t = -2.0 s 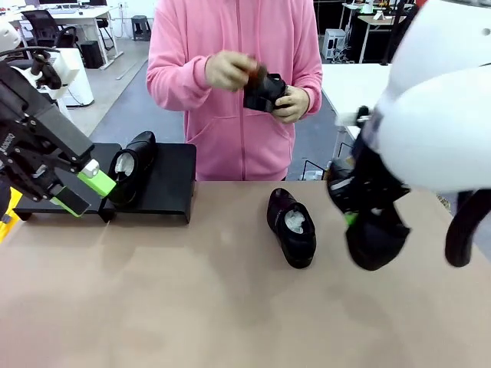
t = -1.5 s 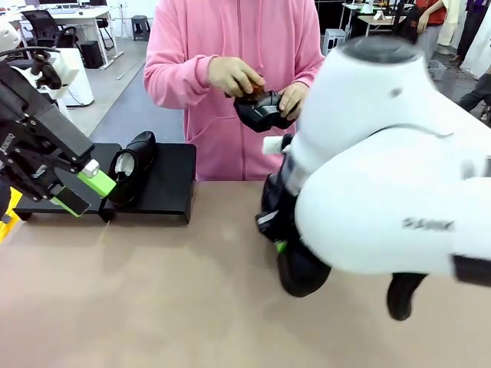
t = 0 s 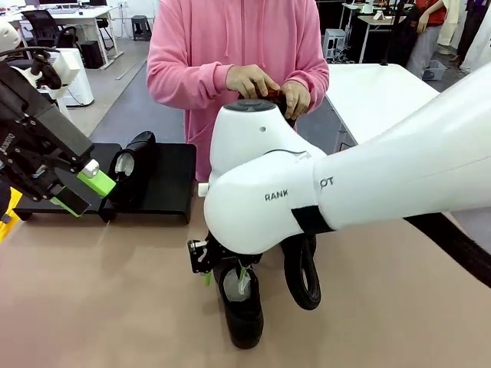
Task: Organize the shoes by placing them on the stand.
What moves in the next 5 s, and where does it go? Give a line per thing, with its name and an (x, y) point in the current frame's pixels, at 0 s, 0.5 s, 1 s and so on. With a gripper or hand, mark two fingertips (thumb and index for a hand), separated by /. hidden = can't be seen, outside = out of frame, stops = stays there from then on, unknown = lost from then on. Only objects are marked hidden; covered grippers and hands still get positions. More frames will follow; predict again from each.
black leather shoe: (272, 112) hidden hidden hidden (266, 94) (270, 81) (290, 82) (294, 80) (285, 79) (295, 76) (298, 79)
wooden shoe brush: (264, 97) hidden hidden hidden (242, 88) (246, 87) (262, 77) (263, 76) (265, 67) (274, 64) (274, 65)
hand on the left: (269, 81)/(279, 89) (265, 86)/(274, 93) (257, 89)/(263, 97) (252, 83)/(254, 95) (246, 77)/(245, 93) (248, 73)/(243, 87) (266, 64)/(267, 67) (270, 60)/(265, 74) (273, 52)/(265, 68) (274, 53)/(270, 70) (276, 53)/(271, 71)
hand on the right: (282, 89)/(286, 115) (281, 90)/(288, 107) (279, 91)/(287, 109) (280, 88)/(285, 105) (281, 84)/(284, 101) (287, 79)/(282, 98) (304, 86)/(279, 102) (305, 88)/(281, 100) (302, 83)/(274, 103) (305, 88)/(275, 95) (295, 84)/(272, 86)
robot's left gripper: (108, 192)/(86, 209) (108, 192)/(86, 209) (108, 192)/(86, 209) (119, 204)/(93, 218) (147, 264)/(100, 282) (212, 278)/(169, 295) (241, 290)/(202, 294) (239, 295)/(201, 299) (234, 293)/(197, 297) (239, 303)/(204, 310) (238, 311)/(221, 314)
robot's right gripper: (238, 276)/(207, 280) (246, 272)/(203, 277) (245, 273)/(202, 278) (266, 268)/(222, 275) (373, 248)/(327, 243) (423, 256)/(375, 240) (416, 254)/(368, 241) stops

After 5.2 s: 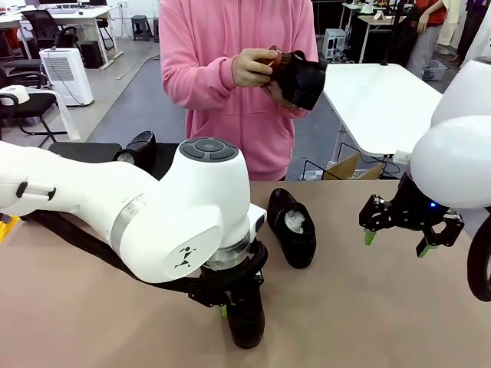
black leather shoe: (241, 291) (242, 289) (210, 234) (176, 203) (178, 212) (166, 182) (168, 167) (171, 162) (171, 160) (168, 159) (166, 156)
black leather shoe: (298, 80) (308, 87) (302, 96) (293, 94) (299, 98) (311, 100) (306, 98) (321, 94) (311, 81) (311, 78) (304, 80)
wooden shoe brush: (274, 65) (265, 77) (259, 83) (271, 77) (279, 81) (269, 100) (277, 86) (272, 85) (275, 77) (273, 80) (279, 79)
hand on the left: (276, 53)/(272, 71) (275, 62)/(267, 74) (274, 69)/(264, 79) (283, 57)/(274, 70) (294, 63)/(286, 73) (282, 88)/(275, 97) (292, 70)/(284, 78) (281, 73)/(274, 85) (280, 66)/(283, 77) (275, 67)/(279, 78) (282, 64)/(286, 76)
hand on the right: (292, 83)/(271, 83) (304, 85)/(281, 93) (308, 96)/(284, 111) (304, 95)/(280, 114) (328, 105)/(297, 121) (316, 76)/(311, 122) (330, 99)/(303, 119) (332, 100)/(303, 114) (312, 94)/(290, 92) (313, 94)/(293, 90) (303, 95)/(276, 102)
robot's left gripper: (235, 309)/(227, 311) (231, 309)/(229, 309) (197, 256)/(195, 257) (155, 220)/(153, 220) (156, 225)/(155, 225) (144, 198)/(142, 198) (148, 186)/(147, 186) (154, 181)/(153, 181) (153, 178)/(152, 178) (151, 176)/(150, 176) (149, 170)/(148, 171)

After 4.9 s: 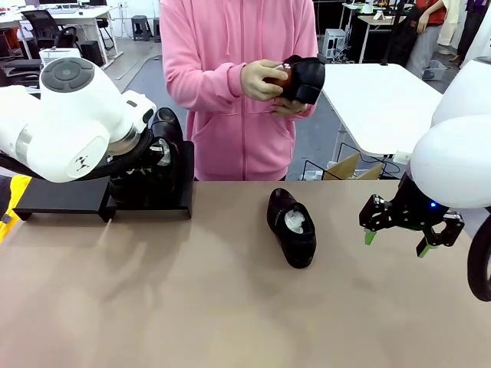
black leather shoe: (164, 155) (171, 161) (172, 163) stops
black leather shoe: (302, 80) (311, 82) (305, 89) (299, 96) (298, 100) (305, 107) (303, 108) (309, 108) (318, 108) (309, 107) (307, 91)
wooden shoe brush: (279, 79) (278, 79) (277, 77) (276, 75) (285, 78) (285, 91) (292, 87) (285, 92) (271, 103) (275, 94) (276, 84)
hand on the left: (282, 64)/(287, 76) (279, 64)/(285, 76) (283, 63)/(282, 76) (287, 62)/(280, 76) (298, 59)/(288, 71) (299, 76)/(290, 86) (307, 71)/(297, 80) (298, 77)/(288, 87) (279, 90)/(274, 101) (276, 83)/(280, 91) (277, 74)/(282, 80)
hand on the right: (301, 94)/(275, 100) (311, 96)/(281, 108) (309, 97)/(283, 110) (307, 98)/(286, 112) (319, 101)/(297, 119) (313, 85)/(309, 124) (316, 91)/(307, 124) (320, 92)/(310, 126) (322, 87)/(312, 127) (321, 94)/(297, 122) (320, 94)/(291, 107)
robot's left gripper: (149, 171)/(148, 171) (155, 177)/(154, 177) (159, 172)/(149, 173) (153, 159)/(136, 162) (155, 164)/(137, 167) (158, 162)/(140, 166) (144, 167)/(123, 173) (131, 189)/(109, 197) stops
robot's right gripper: (417, 254)/(369, 241) (417, 254)/(369, 241) (417, 254)/(369, 241) (417, 254)/(369, 241) (417, 254)/(369, 241) (417, 254)/(369, 241) (417, 254)/(369, 241) (415, 251)/(368, 238) (394, 216)/(349, 213) (345, 208)/(309, 212) (335, 217)/(302, 222)

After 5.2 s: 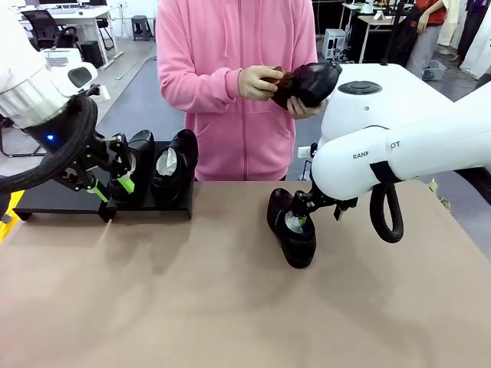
black leather shoe: (292, 228) (292, 228) (293, 228) (308, 238) (324, 248) (339, 261) (352, 287) (349, 296) (294, 289) (226, 274) (200, 273)
black leather shoe: (307, 85) (307, 84) (297, 89) (310, 122) (324, 154) (335, 186) (336, 212) (336, 225) stops
wooden shoe brush: (277, 81) (260, 80) (209, 91) (219, 93) (230, 95) (238, 97) (233, 101) (232, 102) (230, 102) (229, 105) (238, 117)
hand on the left: (278, 71)/(282, 76) (263, 70)/(268, 78) (209, 80)/(214, 94) (220, 82)/(224, 97) (231, 84)/(235, 99) (239, 86)/(242, 102) (236, 89)/(236, 105) (234, 91)/(235, 107) (230, 92)/(236, 106) (230, 95)/(236, 111) (235, 112)/(235, 128)
hand on the right: (320, 94)/(289, 101) (315, 93)/(291, 97) (292, 87)/(278, 95) (303, 113)/(304, 121) (315, 138)/(329, 148) (324, 164)/(350, 175) (327, 191)/(354, 205) (328, 190)/(348, 202) (295, 169)/(304, 176) outside (281, 130)/(288, 146)
robot's right gripper: (335, 219)/(302, 223) (329, 224)/(299, 228) (321, 227)/(307, 228) (309, 229)/(308, 229) (322, 224)/(321, 224) (363, 266)/(361, 265) (380, 293)/(378, 292) (377, 296)/(375, 296) (327, 287)/(325, 287) (230, 274)/(228, 274) (216, 276)/(214, 276)

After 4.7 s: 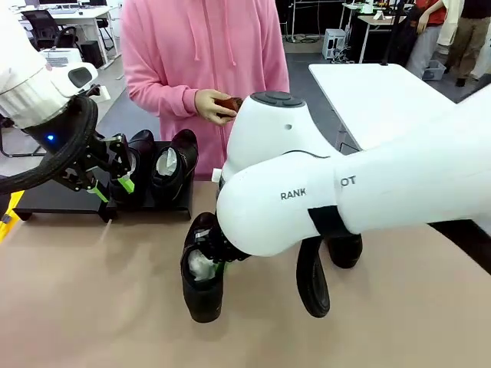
black leather shoe: (203, 268) (198, 277) stops
wooden shoe brush: (230, 107) (244, 123) (242, 128) (240, 133) (239, 138) (242, 139) (246, 140) (250, 140) (250, 141) stops
hand on the left: (231, 97)/(236, 114) (238, 121)/(234, 136) (239, 123)/(233, 141) (240, 125)/(231, 145) (241, 127)/(230, 149) (242, 127)/(232, 150) (243, 127)/(233, 151) (243, 127)/(234, 152) stops
hand on the right: outside (281, 130)/(288, 146) outside outside outside outside outside outside (255, 129)/(267, 156) stops
robot's left gripper: (131, 189)/(110, 197) (131, 189)/(110, 197) (131, 189)/(110, 197) (131, 189)/(110, 197) (131, 189)/(110, 197) (131, 189)/(110, 197) (131, 189)/(110, 197) (136, 191)/(114, 198) (190, 220)/(167, 228) (241, 254)/(218, 258) (235, 261)/(213, 263)
robot's right gripper: (221, 269)/(219, 269) (215, 277)/(213, 277) (218, 282)/(208, 281) (227, 278)/(197, 273) (238, 276)/(196, 270) (237, 277)/(195, 270) (237, 277)/(195, 270) (277, 247)/(236, 237) (356, 229)/(316, 210) (338, 231)/(298, 214) (339, 230)/(299, 213)

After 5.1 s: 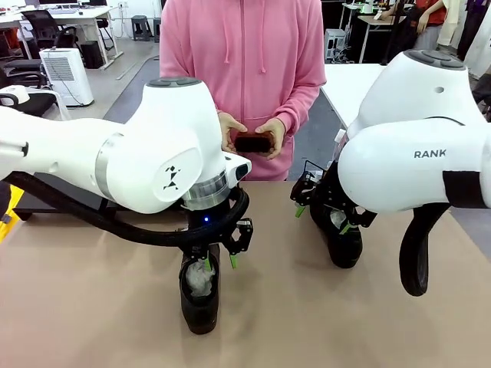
black leather shoe: (199, 280) (199, 280) (199, 280) (191, 272) (148, 235) (104, 197) (53, 159) (40, 153) (51, 159) (52, 161) (53, 165)
wooden shoe brush: (254, 143) (254, 143) (254, 142) (252, 141) (243, 140) (233, 138) (228, 137) stops
hand on the left: (246, 130)/(236, 154) (246, 130)/(237, 156) (246, 130)/(237, 156) (245, 129)/(236, 155) (237, 131)/(233, 153) (229, 132)/(230, 151) (225, 133)/(229, 149) (222, 134)/(227, 150) stops
hand on the right: (256, 130)/(269, 158) (256, 131)/(270, 159) (256, 130)/(270, 159) (259, 133)/(272, 160) (273, 150)/(283, 169) (287, 166)/(294, 178) (294, 175)/(300, 183) (297, 175)/(303, 184) stops
robot's left gripper: (235, 264)/(213, 266) (233, 277)/(211, 281) (228, 284)/(210, 288) (219, 288)/(217, 288) (217, 281)/(215, 282) (142, 213)/(140, 213) (64, 159)/(62, 159) (53, 167)/(52, 167) (60, 164)/(58, 164) (57, 166)/(56, 165) (60, 171)/(57, 170)

